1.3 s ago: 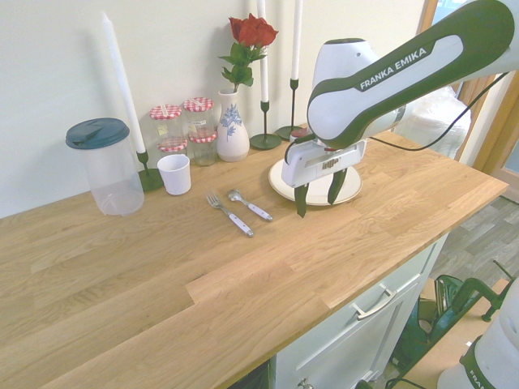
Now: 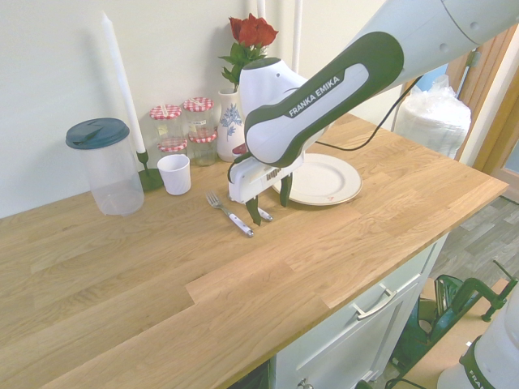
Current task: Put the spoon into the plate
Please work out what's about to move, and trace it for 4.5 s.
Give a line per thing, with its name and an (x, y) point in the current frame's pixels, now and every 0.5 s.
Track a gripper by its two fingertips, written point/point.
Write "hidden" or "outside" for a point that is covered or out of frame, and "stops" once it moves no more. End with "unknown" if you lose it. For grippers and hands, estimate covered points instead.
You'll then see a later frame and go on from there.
white-handled spoon: (250, 205) (250, 205) (249, 206) (246, 207) (243, 194) (256, 165) (297, 156) (321, 165) (319, 172) (316, 179)
robot gripper: (259, 225)/(284, 207) (257, 226)/(279, 212) (256, 225)/(271, 216) (256, 223)/(264, 218) (255, 208)/(261, 204) (268, 176)/(274, 173) (307, 167)/(313, 164) (330, 175)/(338, 171) (327, 181)/(336, 177) (323, 188)/(335, 184)

